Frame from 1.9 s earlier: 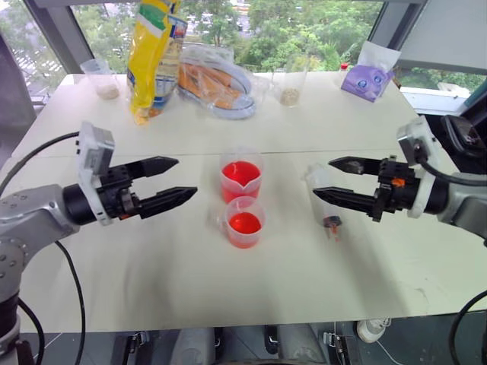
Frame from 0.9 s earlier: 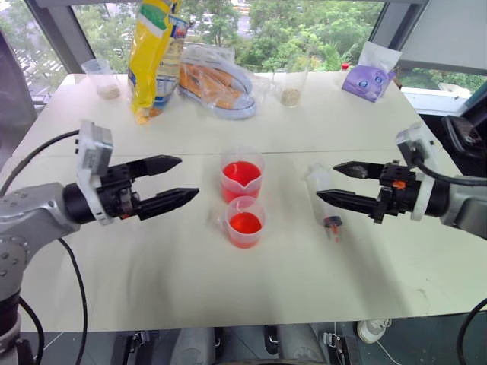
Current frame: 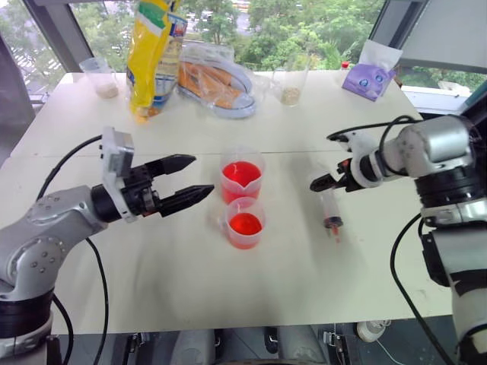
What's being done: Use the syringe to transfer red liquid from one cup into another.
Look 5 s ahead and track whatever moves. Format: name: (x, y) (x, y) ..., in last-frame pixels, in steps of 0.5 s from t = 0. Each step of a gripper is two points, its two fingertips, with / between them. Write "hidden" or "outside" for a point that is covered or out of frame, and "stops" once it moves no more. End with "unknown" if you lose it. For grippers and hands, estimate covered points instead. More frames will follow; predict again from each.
large clear plastic syringe: (324, 199) (336, 198) (310, 124) (274, 130) (243, 137) (240, 146) (238, 148) (241, 142) (241, 139) (241, 137) (240, 134)
left gripper: (196, 158)/(215, 186) (194, 160)/(215, 189) (189, 146)/(209, 176) (191, 129)/(211, 159) (197, 110)/(216, 141) (226, 97)/(243, 120) (236, 104)/(243, 112) (240, 97)/(245, 102) (240, 93)/(245, 98) (240, 90)/(245, 96) (235, 87)/(243, 97)
right gripper: (310, 188)/(319, 185) (315, 191)/(325, 182) (291, 114)/(303, 109) (257, 120)/(274, 113) (228, 129)/(250, 118) (223, 140)/(244, 128) (222, 143)/(243, 130) (224, 138)/(246, 126) stops

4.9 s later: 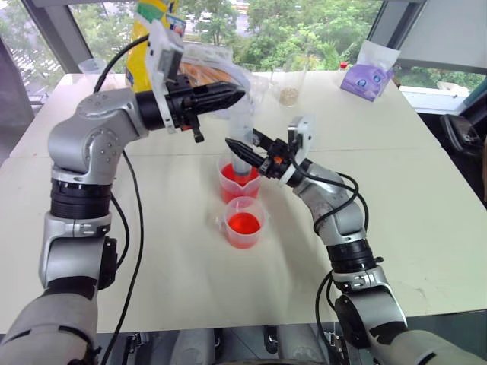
large clear plastic syringe: (241, 136) (237, 125) (253, 96) (251, 129) (249, 161) (248, 168) (245, 170) (242, 174) (242, 167) (248, 163) (290, 170)
left gripper: (240, 87)/(246, 92) (214, 87)/(234, 116) (181, 85)/(200, 113) (210, 91)/(225, 120) (239, 96)/(249, 128) (247, 106)/(256, 123) (243, 117)/(251, 123) (237, 126)/(244, 133) (237, 120)/(243, 126) (192, 93)/(203, 114) (193, 128)/(208, 151)
right gripper: (225, 138)/(247, 126) (221, 125)/(243, 111) (233, 97)/(259, 81) (231, 130)/(256, 112) (230, 163)/(253, 143) (230, 170)/(252, 149) (228, 171)/(250, 149) (224, 170)/(245, 148) (223, 165)/(244, 144) (230, 158)/(253, 141) (273, 162)/(288, 152)

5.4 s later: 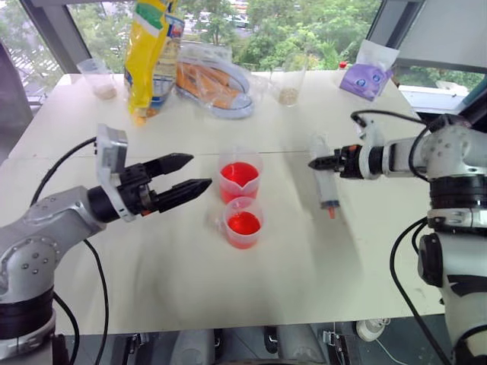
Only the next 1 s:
large clear plastic syringe: (324, 176) (327, 194) (326, 198)
right gripper: (308, 164)/(317, 162) (309, 184)/(318, 182) (311, 185)/(320, 185)

